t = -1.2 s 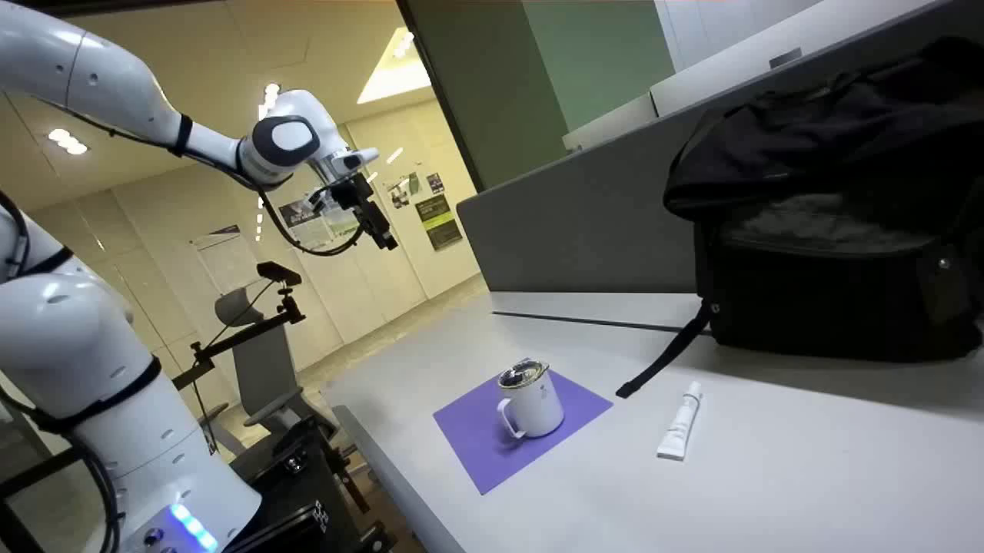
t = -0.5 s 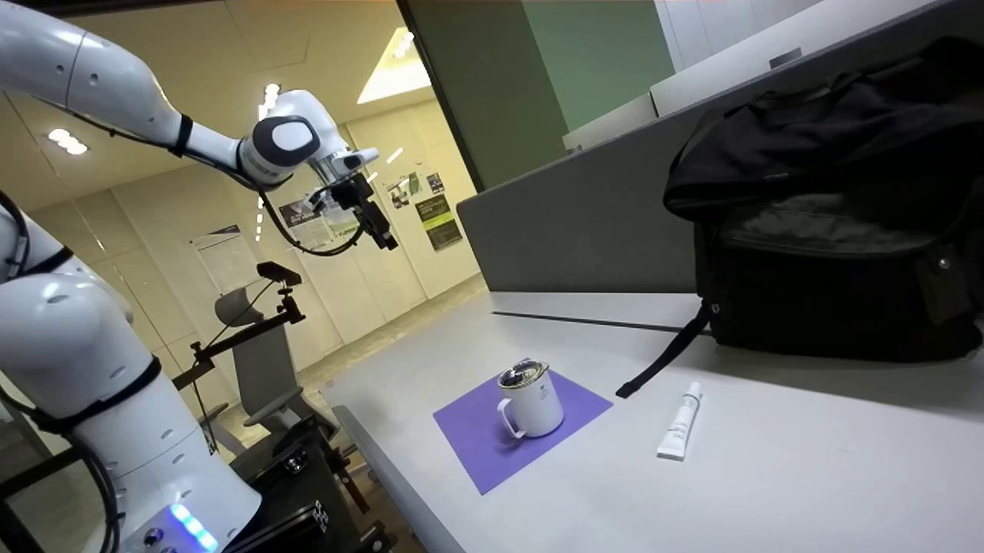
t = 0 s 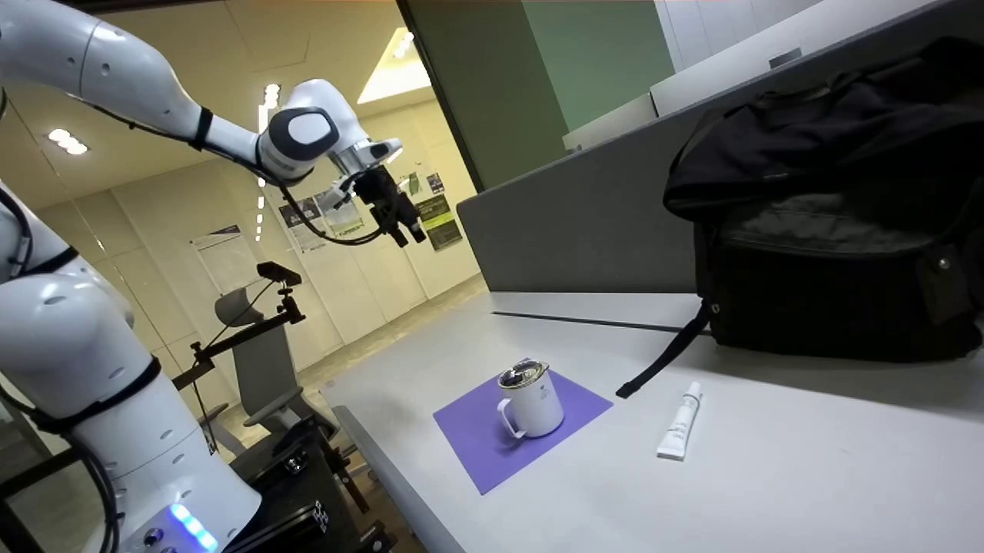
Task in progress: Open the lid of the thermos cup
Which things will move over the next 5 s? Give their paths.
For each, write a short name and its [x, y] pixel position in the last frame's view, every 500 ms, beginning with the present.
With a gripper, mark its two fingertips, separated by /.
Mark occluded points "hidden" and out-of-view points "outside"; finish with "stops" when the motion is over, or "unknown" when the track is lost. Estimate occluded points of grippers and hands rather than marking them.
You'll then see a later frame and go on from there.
gripper: [420, 240]/[404, 245] [465, 241]/[445, 251] [458, 253]/[440, 264] [457, 254]/[440, 265] [476, 279]/[460, 285] [496, 312]/[490, 314] [495, 336]/[495, 336] [496, 337]/[496, 337] [497, 342]/[497, 342] [503, 354]/[502, 354] [518, 364]/[517, 364]

